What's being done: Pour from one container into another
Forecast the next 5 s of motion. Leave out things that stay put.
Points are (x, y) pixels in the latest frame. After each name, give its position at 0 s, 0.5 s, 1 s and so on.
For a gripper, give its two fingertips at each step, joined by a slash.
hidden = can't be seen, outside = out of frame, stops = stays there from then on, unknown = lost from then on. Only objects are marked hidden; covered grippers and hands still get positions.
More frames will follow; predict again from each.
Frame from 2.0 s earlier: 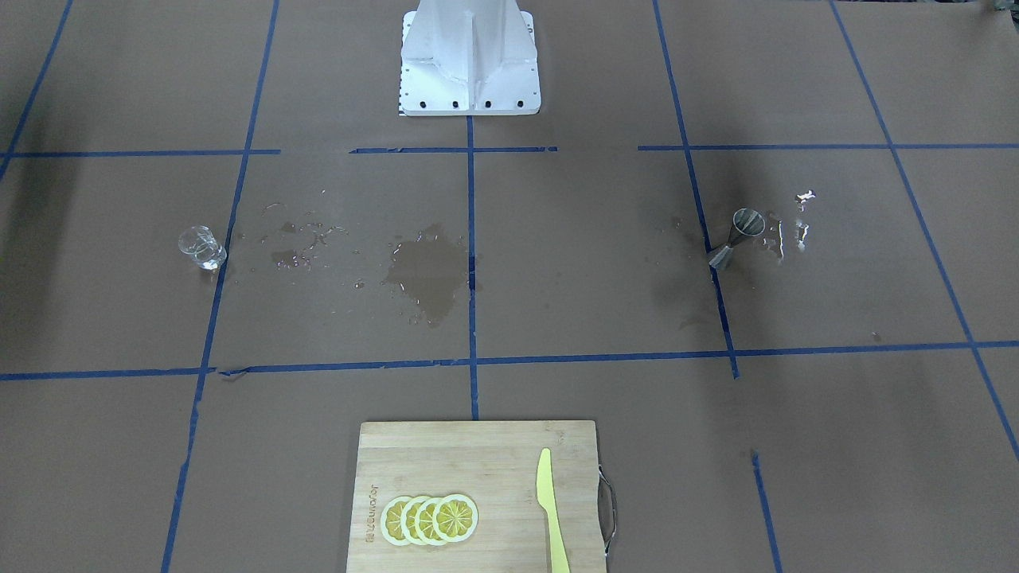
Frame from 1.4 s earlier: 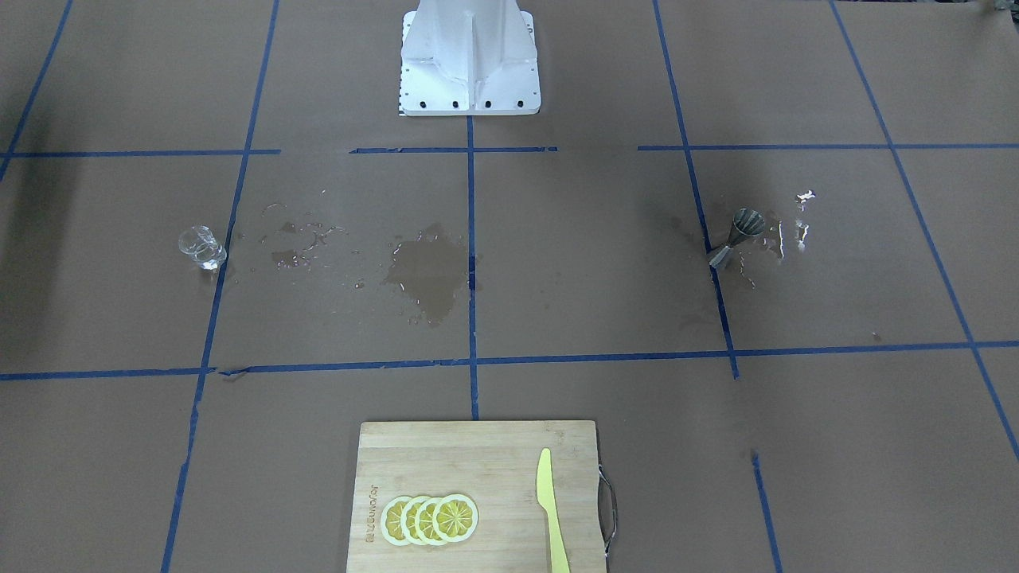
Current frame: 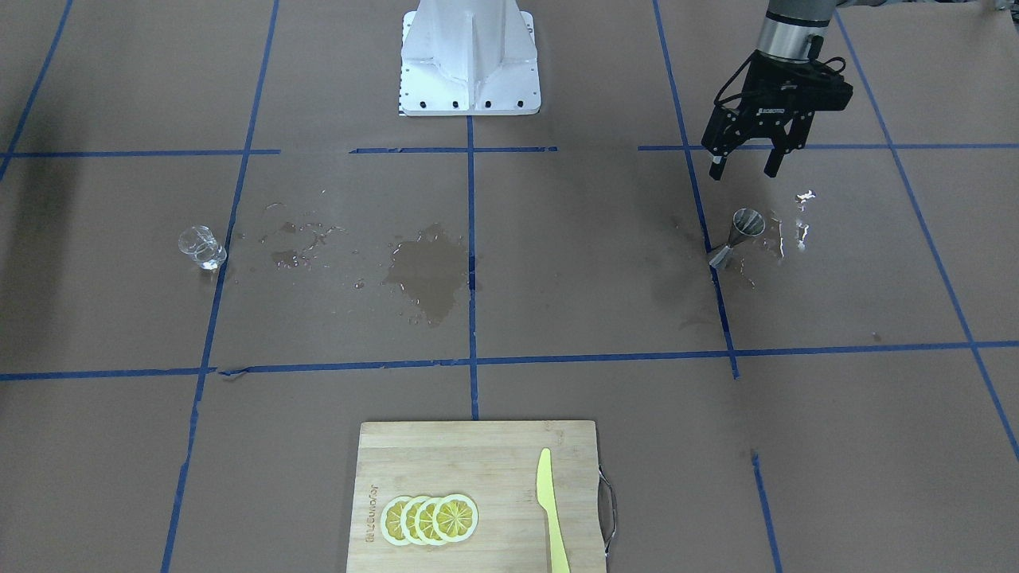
steel jigger: (736, 237) (736, 237) (736, 237) (736, 237) (736, 237) (736, 237) (736, 237) (728, 234) (703, 222) (679, 211) (665, 209)
robot's left gripper: (768, 177)/(717, 179) (758, 184)/(708, 190) (763, 209)/(714, 218) (751, 235)/(702, 246) (758, 241)/(711, 253) (753, 251)/(723, 259) (751, 254)/(727, 261) (737, 251)/(726, 254) (720, 240)/(708, 242) (679, 234)/(666, 235) (663, 230)/(649, 229)
robot's right gripper: outside outside outside (23, 221)/outside (52, 216)/outside (65, 214)/(2, 208) (66, 213)/(3, 207) (65, 214)/(2, 207) (102, 207)/(37, 201) (186, 188)/(123, 185) (202, 178)/(140, 181)

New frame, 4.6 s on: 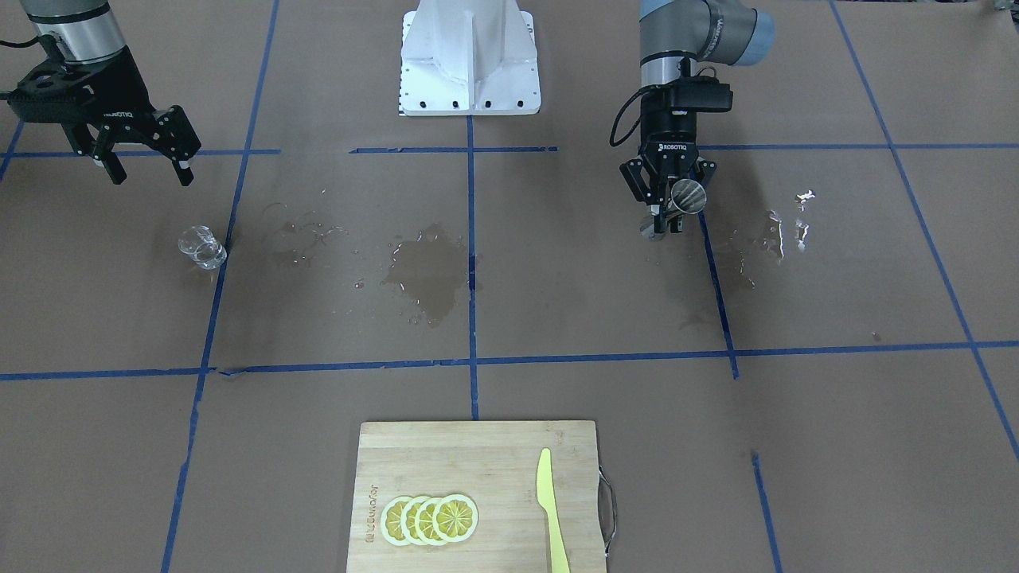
steel jigger: (673, 209) (663, 209) (653, 210) (648, 211) (647, 213) stops
robot's left gripper: (676, 233)/(662, 233) (661, 231)/(647, 229) (648, 234)/(634, 231) (647, 239)/(633, 237) (647, 241)/(632, 238) stops
robot's right gripper: (188, 184)/(125, 183) (207, 179)/(146, 183) (214, 207)/(153, 213) (222, 217)/(161, 223) (228, 221)/(168, 227) (232, 236)/(172, 240) (246, 243)/(188, 249) (240, 247)/(183, 252) (239, 248)/(183, 253) stops

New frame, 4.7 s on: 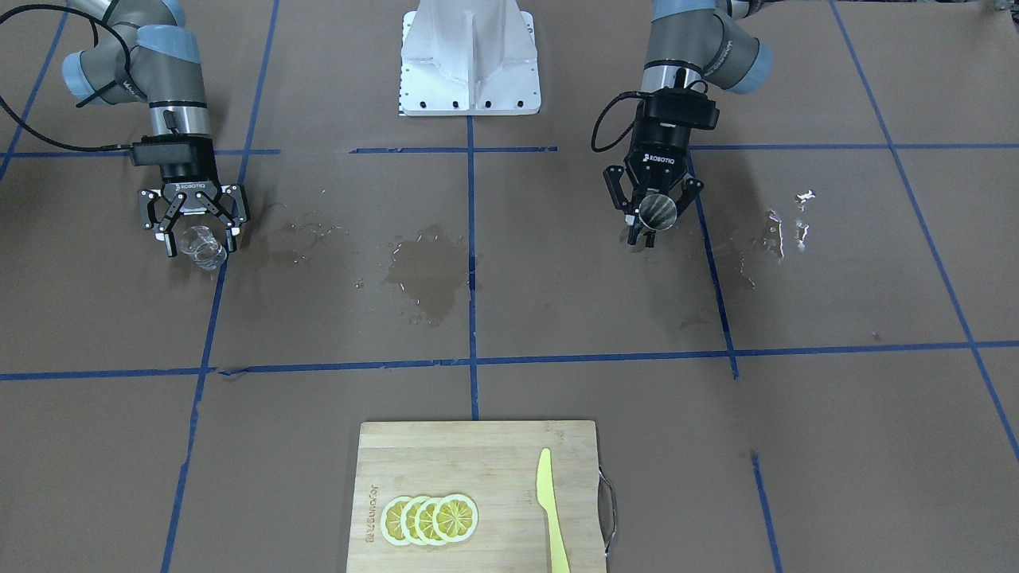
steel jigger: (648, 220) (646, 220) (644, 220) (623, 217) (581, 211) (545, 208) (511, 204) (483, 201) (467, 199) (452, 196) (446, 195)
small clear glass cup: (202, 248) (202, 248) (201, 248) (204, 249) (211, 251) (250, 233) (298, 210) (337, 192) (358, 185) (379, 178) (386, 178)
robot's left gripper: (648, 247)/(634, 245) (649, 248)/(634, 246) (647, 248)/(632, 245) (637, 246)/(622, 243) (573, 238)/(559, 234) (527, 227)/(513, 222) (500, 225)/(488, 219) (485, 226)/(474, 219) (467, 219)/(456, 211) (452, 220)/(442, 212) (447, 219)/(437, 211)
robot's right gripper: (233, 254)/(178, 259) (234, 256)/(183, 260) (224, 262)/(192, 265) (221, 264)/(188, 269) (235, 265)/(200, 272) (271, 258)/(235, 268) (317, 238)/(281, 249) (367, 205)/(333, 217) (387, 198)/(355, 210) (400, 191)/(373, 203) (405, 188)/(381, 201)

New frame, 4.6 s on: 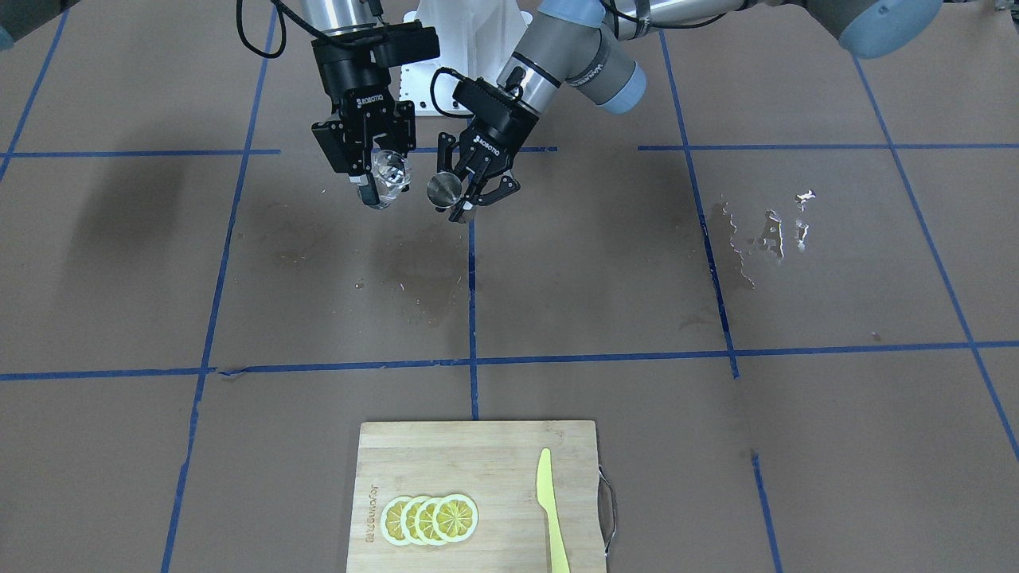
robot's right gripper: (402, 190)/(375, 202) (406, 188)/(382, 200) (407, 188)/(386, 200) (406, 193)/(385, 204) (409, 202)/(391, 211) (407, 205)/(392, 213) (406, 204)/(392, 210) (410, 197)/(399, 202) stops

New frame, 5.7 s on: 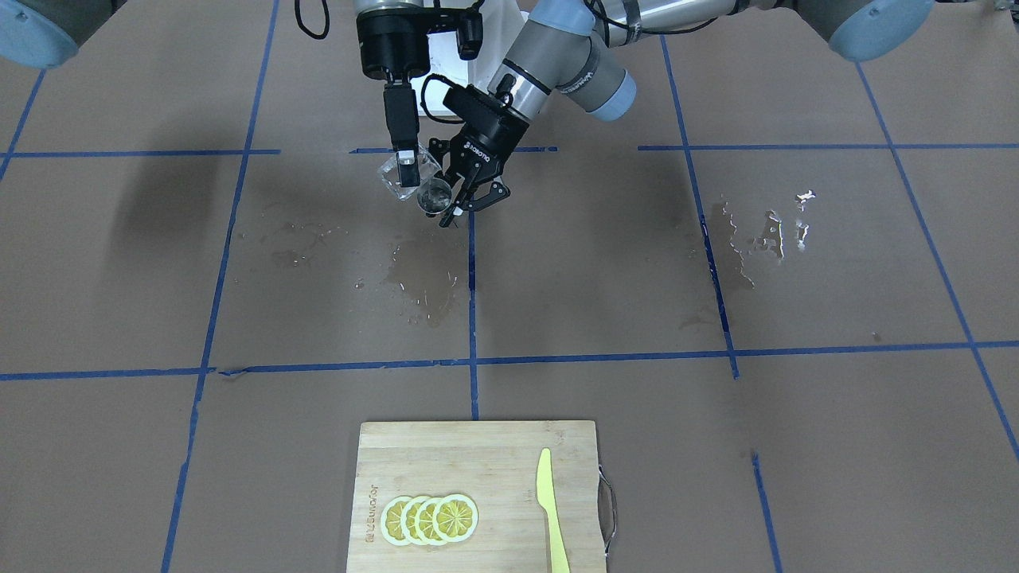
steel jigger: (438, 199) (438, 199) (438, 199) (439, 199) (452, 205) (484, 222) (550, 238) (631, 252) (741, 253) (818, 253) (796, 248)
small clear glass cup: (409, 172) (412, 166) (399, 171) (384, 177) (354, 188) (299, 205) (256, 206) (218, 200) (171, 210) (143, 228) (133, 236)
robot's left gripper: (441, 225)/(430, 217) (439, 224)/(429, 215) (438, 223)/(428, 214) (438, 223)/(428, 214) (442, 228)/(432, 219) (467, 240)/(455, 232) (548, 273)/(535, 266) (649, 282)/(635, 277) (751, 276)/(737, 275) (819, 277)/(807, 278) (801, 269)/(789, 271)
robot's right gripper: (412, 186)/(411, 185) (417, 180)/(413, 179) (420, 175)/(410, 174) (410, 183)/(392, 182) (375, 209)/(346, 213) (330, 225)/(291, 233) (277, 220)/(235, 230) (238, 220)/(200, 226) (189, 233)/(153, 233) (165, 249)/(129, 249) (155, 260)/(119, 261)

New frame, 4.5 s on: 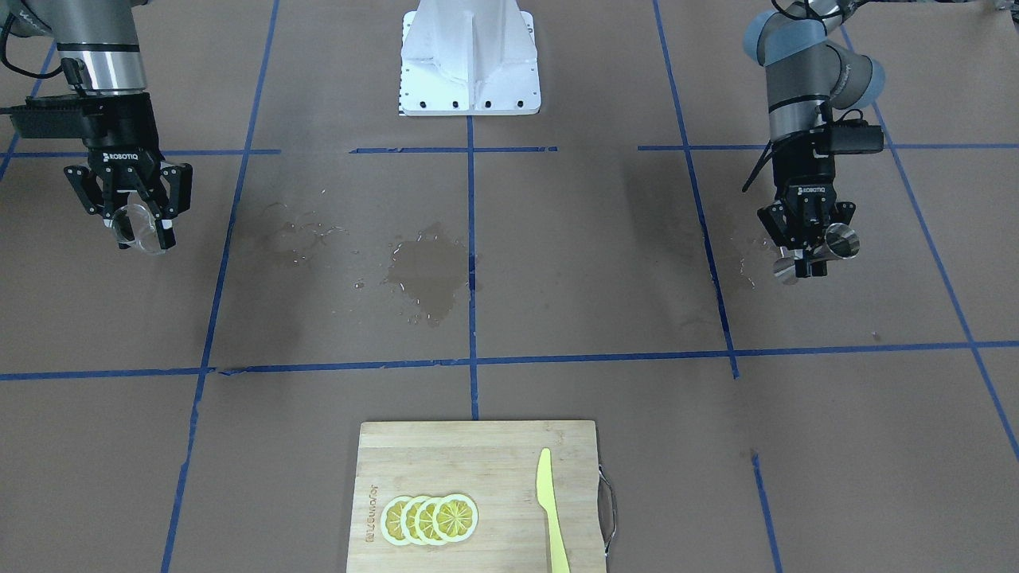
steel jigger: (820, 253) (797, 248) (774, 243) (759, 242) (753, 244) stops
small clear glass cup: (143, 228) (134, 235) (124, 243) (117, 247) (114, 246) (113, 245) (114, 245) (116, 244) (126, 244) (141, 245) (172, 241)
robot's left gripper: (818, 277)/(805, 277) (804, 270)/(791, 271) (775, 265)/(763, 266) (760, 264)/(748, 265) (754, 263)/(742, 264) (753, 262)/(739, 263) (758, 261)/(732, 262) (762, 247)/(710, 248) (765, 238)/(713, 237) (761, 207)/(710, 201) (756, 179)/(704, 167)
robot's right gripper: (166, 248)/(130, 248) (155, 259)/(120, 260) (147, 265)/(111, 265) (139, 269)/(104, 269) (136, 268)/(100, 267) (135, 268)/(99, 267) (134, 268)/(98, 267) (136, 267)/(100, 267) (141, 268)/(105, 267) (158, 268)/(124, 267) (192, 258)/(159, 257)

